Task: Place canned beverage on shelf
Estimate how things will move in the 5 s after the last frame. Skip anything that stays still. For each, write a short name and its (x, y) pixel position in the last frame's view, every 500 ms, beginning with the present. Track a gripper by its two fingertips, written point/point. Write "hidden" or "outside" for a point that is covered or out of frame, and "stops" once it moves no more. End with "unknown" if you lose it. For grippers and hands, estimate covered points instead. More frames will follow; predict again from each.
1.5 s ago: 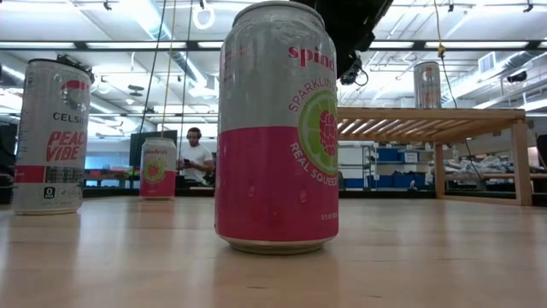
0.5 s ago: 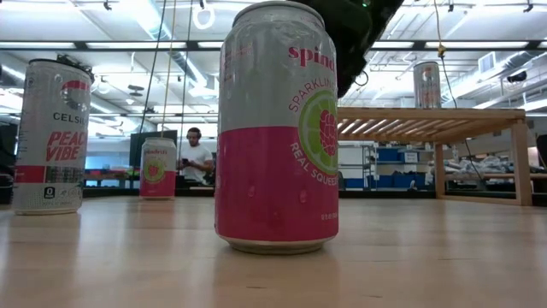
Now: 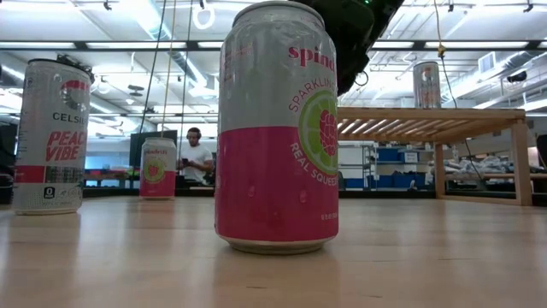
slim blue beverage can: hidden hidden (315, 53) (350, 46) (374, 56) (383, 69) (384, 74) (385, 80) (391, 86) (397, 91) (397, 92)
robot's right gripper: (299, 104)/(303, 114) (302, 82)/(307, 95) (310, 25)/(319, 36) (350, 15)/(362, 25) (371, 35)/(385, 41) (379, 55)/(395, 57) (375, 64)/(391, 66) (375, 62)/(390, 65) (381, 66)/(397, 70) (384, 73)/(401, 75) (383, 77)/(401, 79)

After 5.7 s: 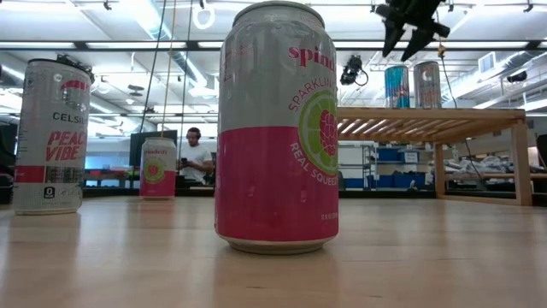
robot's right gripper: (383, 56)/(401, 61) (385, 33)/(401, 45) (381, 25)/(395, 41) (385, 4)/(395, 28) outside/(386, 12) outside/(363, 9) outside (329, 1)/(337, 19) outside/(327, 30) outside/(322, 26) outside

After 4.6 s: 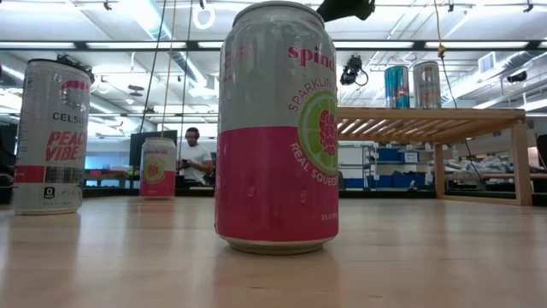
pink and white Spindrift can: (277, 130) (277, 130) (277, 130) (277, 130) (279, 130) (281, 130) (284, 130) (284, 130) (285, 130) (272, 88) (286, 35)
robot's right gripper: outside/(320, 21) outside outside outside/(287, 1) outside outside/(255, 26) outside/(260, 69) (330, 18)/(260, 74) (325, 35)/(269, 77) (306, 24)/(275, 69) outside/(283, 17)

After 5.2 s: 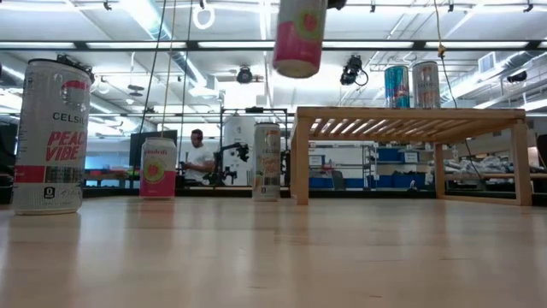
pink and white Spindrift can: (302, 18) (334, 39) (351, 66) (358, 82) (361, 93) stops
robot's right gripper: outside/(303, 13) (335, 14)/(338, 27) (346, 43)/(352, 53) (355, 68)/(361, 77) (353, 73)/(359, 81) (352, 74)/(359, 83) (352, 74)/(360, 80) (349, 64)/(358, 71) (340, 31)/(345, 45) outside/(332, 6) outside

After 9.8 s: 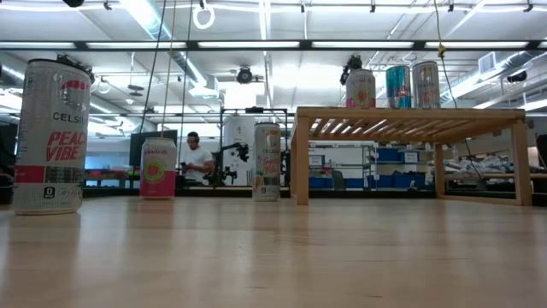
robot's left gripper: outside outside outside outside outside outside (124, 1)/outside (107, 36)/outside (96, 61)/(102, 25) (81, 56)/(93, 23) (66, 73)/(77, 46)

